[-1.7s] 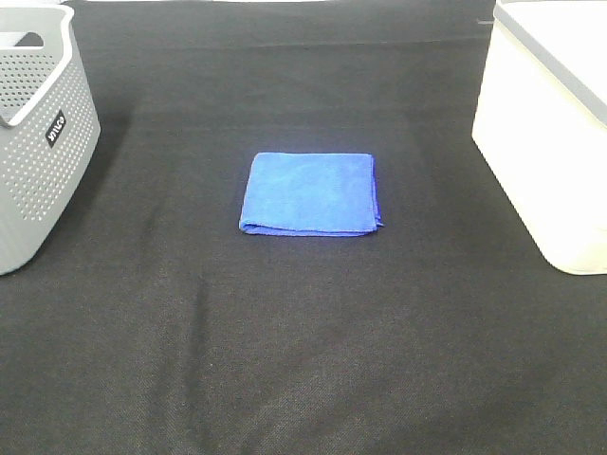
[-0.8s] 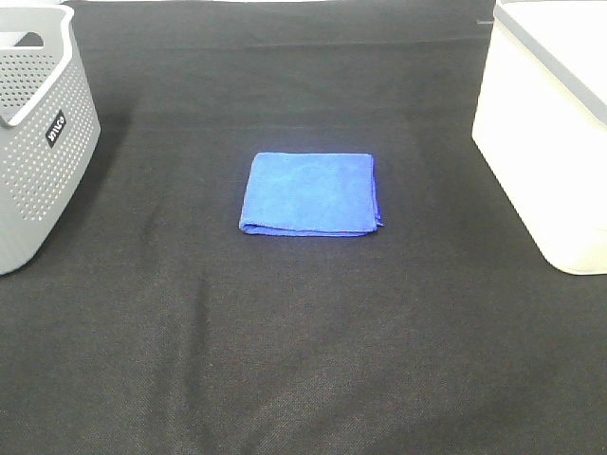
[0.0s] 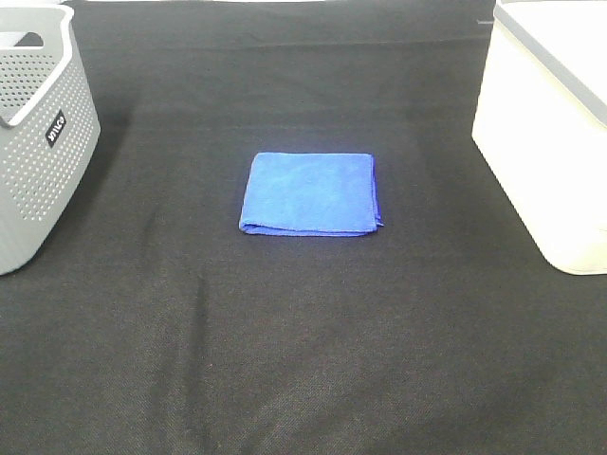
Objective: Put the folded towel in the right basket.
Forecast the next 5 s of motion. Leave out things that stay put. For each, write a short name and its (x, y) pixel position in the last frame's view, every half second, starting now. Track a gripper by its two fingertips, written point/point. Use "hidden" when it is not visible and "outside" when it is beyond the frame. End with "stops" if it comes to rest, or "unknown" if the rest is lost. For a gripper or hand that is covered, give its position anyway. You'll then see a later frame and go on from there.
folded blue towel: (311, 194) (311, 194) (311, 194) (311, 194) (311, 194) (311, 194) (311, 194) (311, 194) (310, 194) (299, 195) (290, 192)
black robot gripper: outside outside outside outside outside outside (500, 59)/(556, 89) (375, 91)/(446, 122) (347, 157)/(406, 185) (303, 171)/(367, 190) (265, 176)/(329, 189)

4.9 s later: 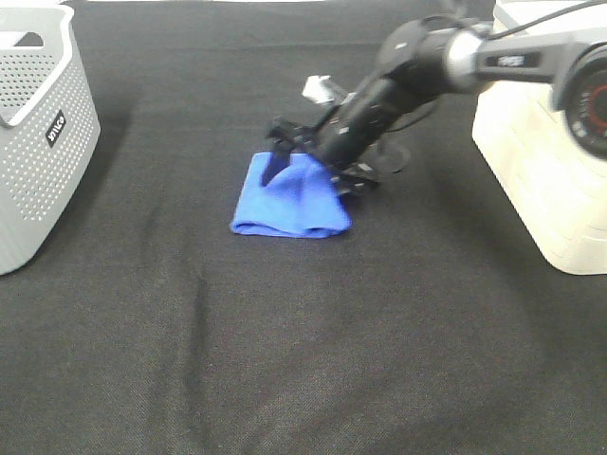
folded blue towel: (290, 196) (285, 162) (282, 142) hidden hidden hidden hidden hidden hidden hidden hidden
black robot gripper: (265, 183)/(332, 194) (268, 133)/(309, 153) (270, 102)/(296, 128) outside outside outside outside outside outside outside outside

